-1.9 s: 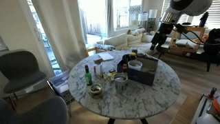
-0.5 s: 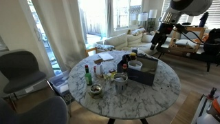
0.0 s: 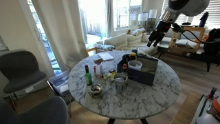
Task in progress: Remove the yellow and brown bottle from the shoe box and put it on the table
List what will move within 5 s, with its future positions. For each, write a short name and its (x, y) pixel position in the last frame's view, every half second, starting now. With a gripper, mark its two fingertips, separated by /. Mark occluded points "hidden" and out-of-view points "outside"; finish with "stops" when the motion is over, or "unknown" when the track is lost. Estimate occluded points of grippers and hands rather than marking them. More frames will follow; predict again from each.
gripper: (154, 47)/(148, 47) (144, 47)/(138, 48) (145, 49)/(139, 51) (143, 49)/(138, 52) (139, 50)/(136, 53) (140, 47)/(139, 51) (140, 47)/(139, 51) (140, 47)/(139, 51) (140, 47)/(139, 51) (140, 47)/(139, 51) (139, 49)/(138, 53)

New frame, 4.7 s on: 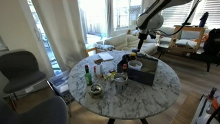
yellow and brown bottle: (132, 62) (132, 62) (132, 62) (132, 61) (134, 56) (139, 45) (145, 44) (162, 47) (164, 51) (161, 51) (157, 53)
gripper: (140, 48)/(139, 52) (138, 51)/(137, 55) (135, 52)/(133, 55) (133, 53)/(132, 55) (135, 49)/(134, 52) (142, 35)/(141, 38) (148, 35)/(146, 38) (166, 38)/(163, 40) (168, 43)/(164, 45) (167, 42)/(163, 44) (162, 45)/(158, 47)

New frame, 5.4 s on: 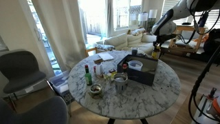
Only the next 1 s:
gripper: (160, 47)/(156, 49) (160, 44)/(154, 46) (154, 32)/(148, 35)

